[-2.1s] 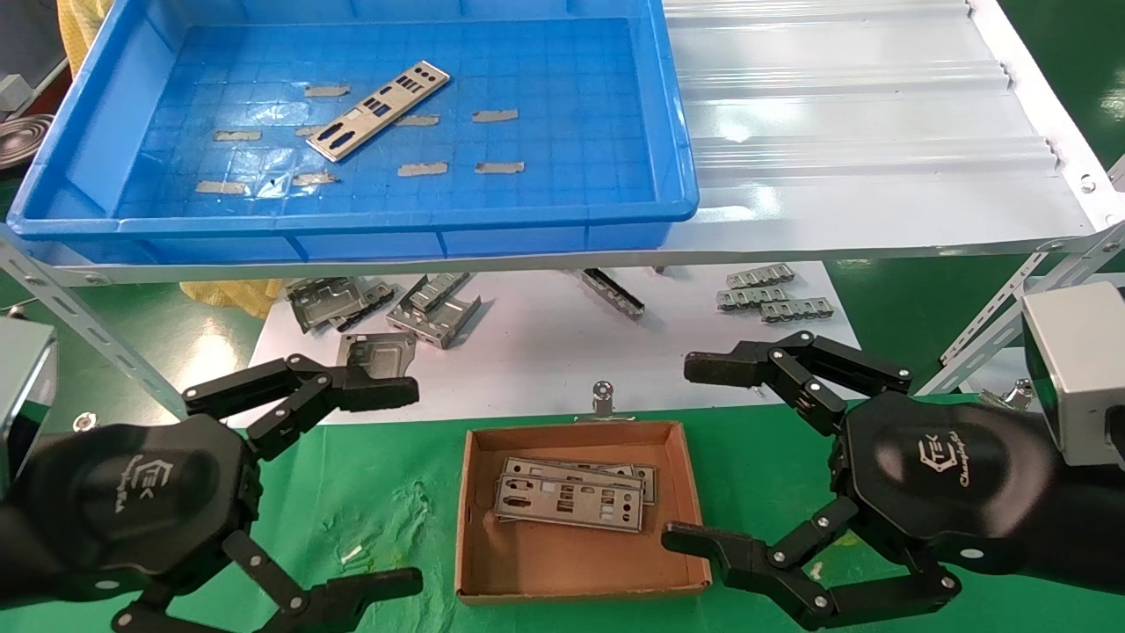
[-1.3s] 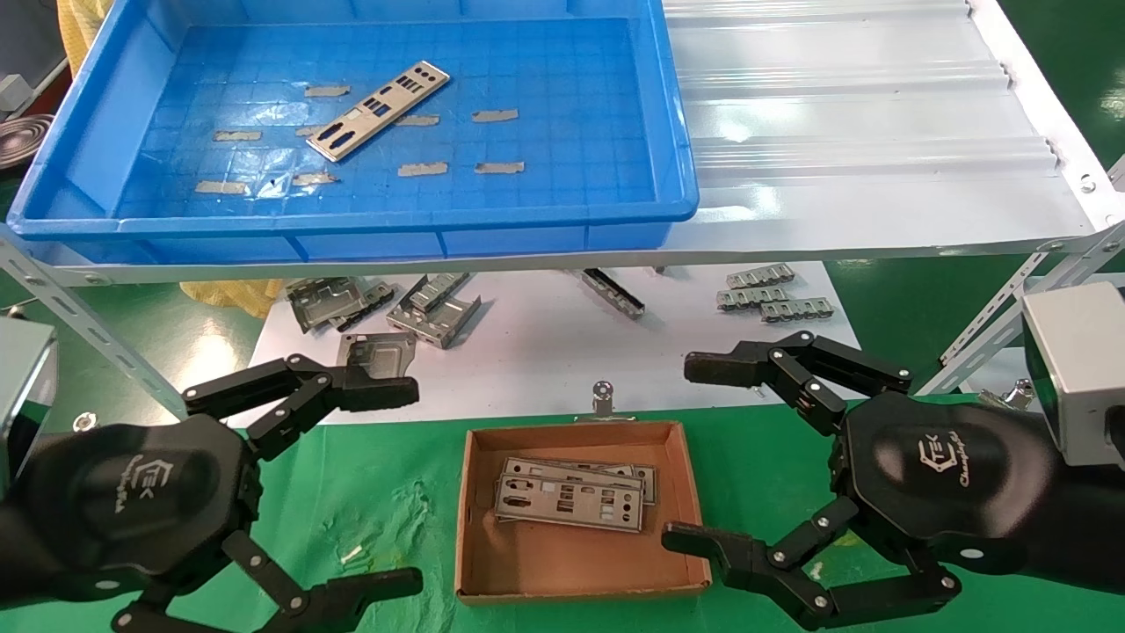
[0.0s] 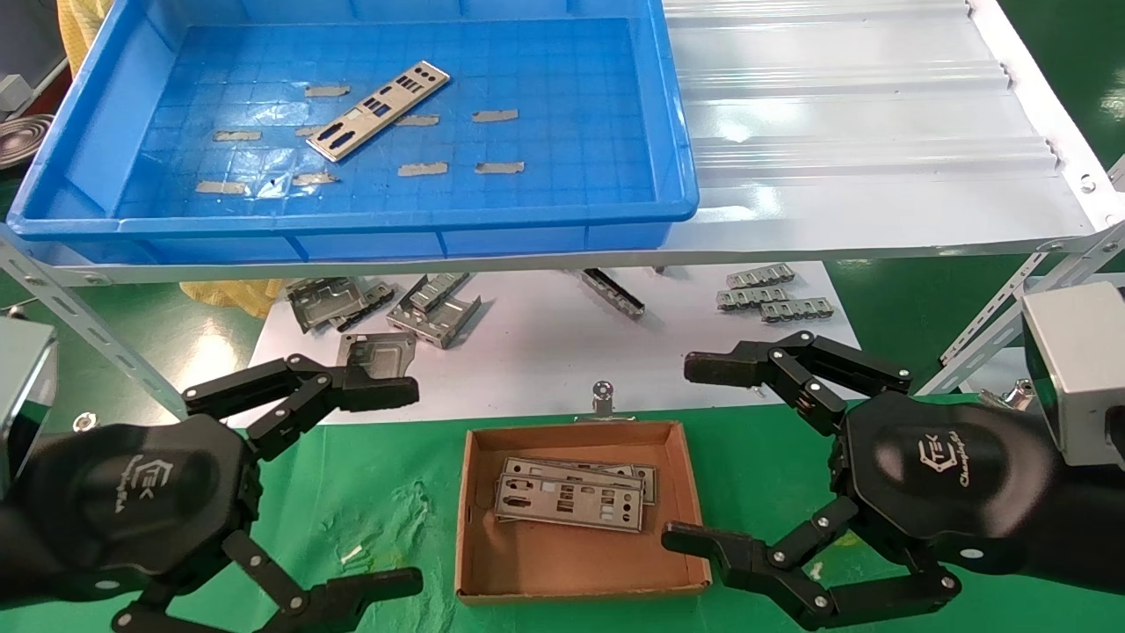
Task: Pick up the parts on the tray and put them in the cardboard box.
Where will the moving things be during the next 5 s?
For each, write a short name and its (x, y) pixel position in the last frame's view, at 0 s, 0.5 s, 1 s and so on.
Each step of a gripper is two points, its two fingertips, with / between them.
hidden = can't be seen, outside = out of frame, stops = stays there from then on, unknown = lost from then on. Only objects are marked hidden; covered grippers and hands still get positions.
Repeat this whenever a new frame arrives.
robot's left gripper: (413, 560)/(408, 407) (413, 560)/(408, 407) (413, 560)/(408, 407) (413, 560)/(408, 407) (413, 560)/(408, 407) (413, 560)/(408, 407) (414, 549)/(409, 398) (452, 234)/(415, 142) (438, 72)/(382, 18) (441, 114)/(388, 66) (435, 113)/(382, 75)
robot's right gripper: (721, 519)/(726, 386) (721, 519)/(726, 386) (721, 519)/(726, 386) (721, 519)/(726, 387) (712, 506)/(718, 394) (699, 476)/(703, 413) (695, 453)/(696, 433) (694, 446)/(695, 439) (694, 446)/(695, 439) (694, 446)/(695, 439) (695, 455)/(697, 431)

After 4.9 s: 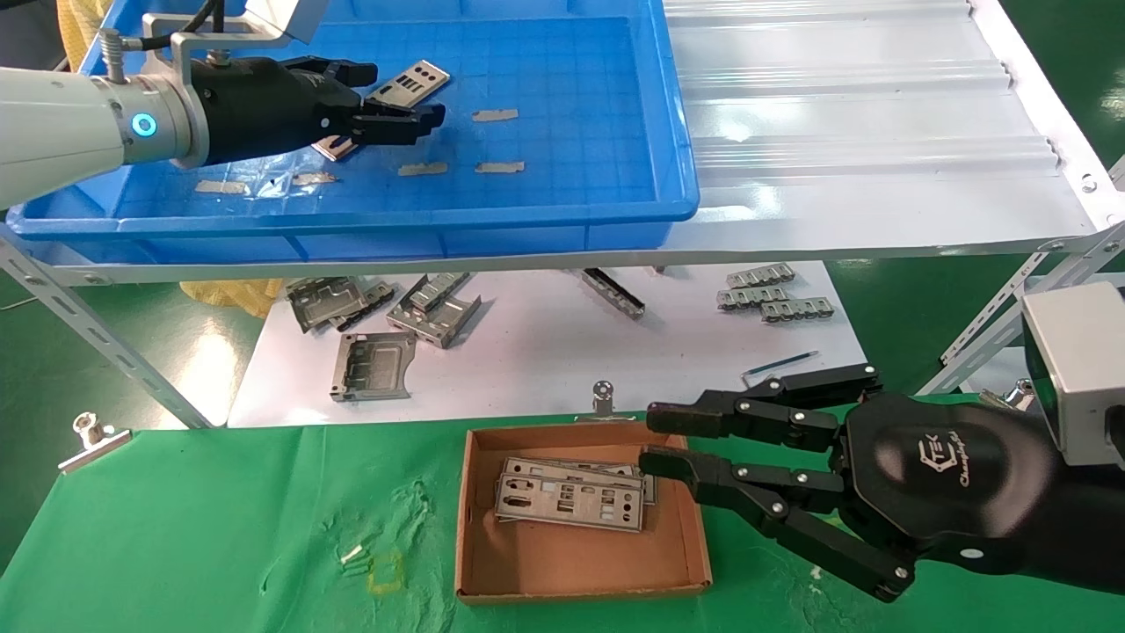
metal I/O shield plate: (378, 111) (378, 111) (374, 84) (397, 71) (446, 134) (497, 343) (532, 402) (549, 441) (566, 480) stops
robot's left gripper: (438, 114)/(384, 73) (425, 110)/(381, 81) (412, 86)/(387, 70) (443, 42)/(424, 22) (491, 123)/(479, 92) (539, 324)/(535, 291) (603, 448)/(601, 417) (609, 491)/(610, 461) (606, 496)/(606, 462) (608, 489)/(601, 431) (596, 496)/(581, 413)
robot's right gripper: (694, 451)/(696, 434) (699, 475)/(703, 414) (711, 505)/(717, 394) (720, 518)/(726, 387) stops

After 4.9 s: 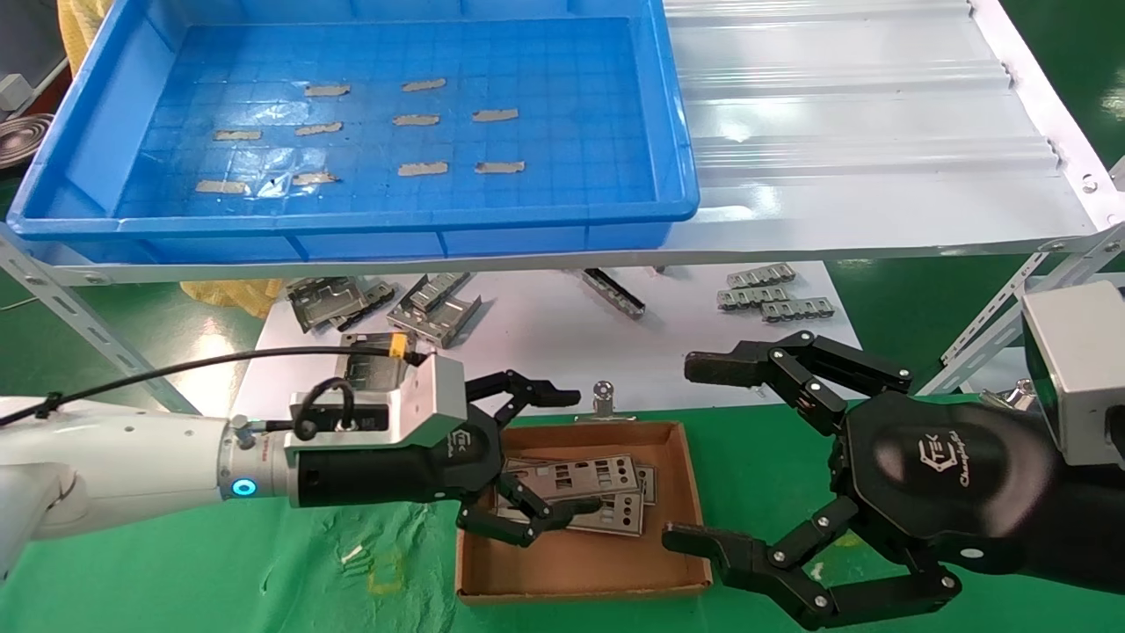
robot's left gripper: (598, 495)/(584, 415) (582, 485)/(565, 397) (536, 454)/(515, 364) (487, 448)/(466, 349) (441, 487)/(426, 365) (410, 569)/(407, 411) stops

